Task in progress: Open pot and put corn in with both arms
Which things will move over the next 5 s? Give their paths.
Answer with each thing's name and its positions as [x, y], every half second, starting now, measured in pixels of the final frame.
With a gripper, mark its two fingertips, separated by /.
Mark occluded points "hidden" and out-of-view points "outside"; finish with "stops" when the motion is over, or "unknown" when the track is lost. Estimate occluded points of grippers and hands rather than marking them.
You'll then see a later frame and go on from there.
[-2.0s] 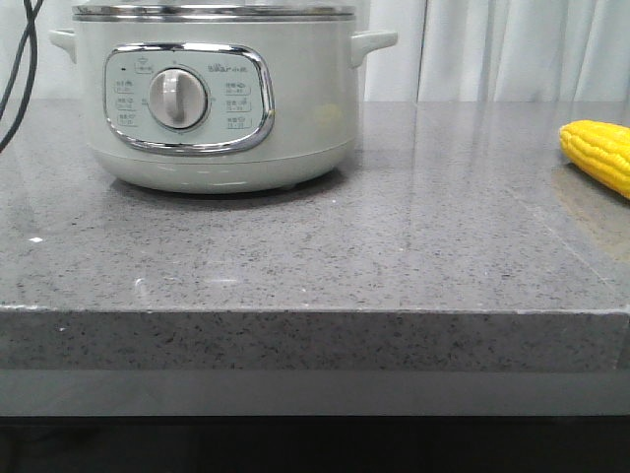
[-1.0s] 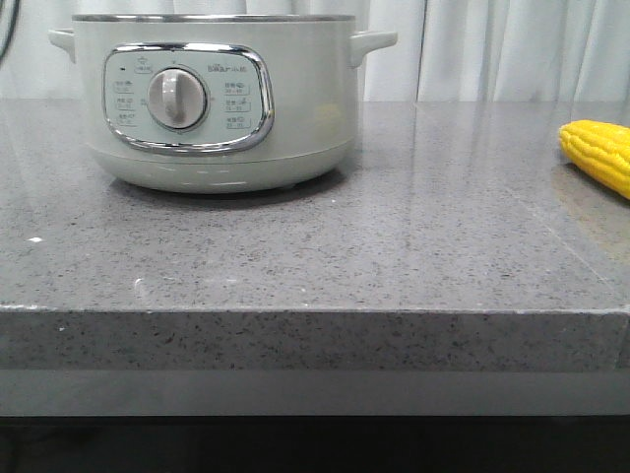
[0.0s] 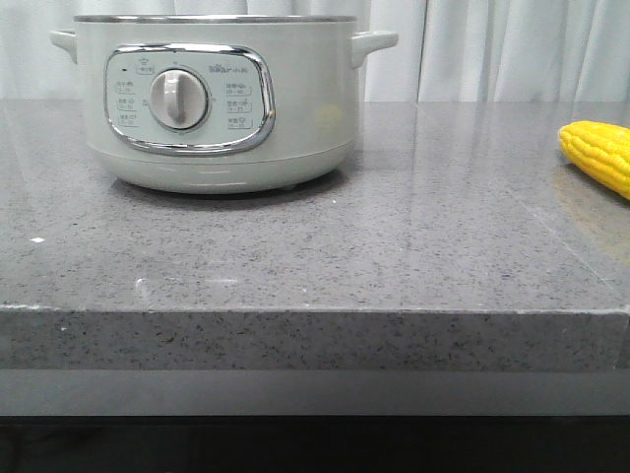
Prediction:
yellow corn cob: [602, 158] [602, 158] [602, 158] [601, 156] [600, 154] [601, 134] [613, 39] hidden hidden hidden [241, 10]
robot's right gripper: outside outside outside outside [590, 152]/outside [603, 153]/outside [614, 31]/outside outside outside outside [247, 30]/[282, 28]

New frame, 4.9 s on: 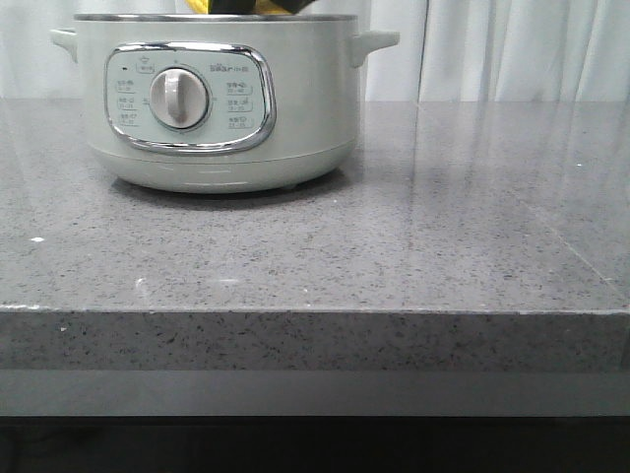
robot's right gripper: [245, 19]/[280, 18] [242, 37]/[288, 33] outside outside outside outside stops

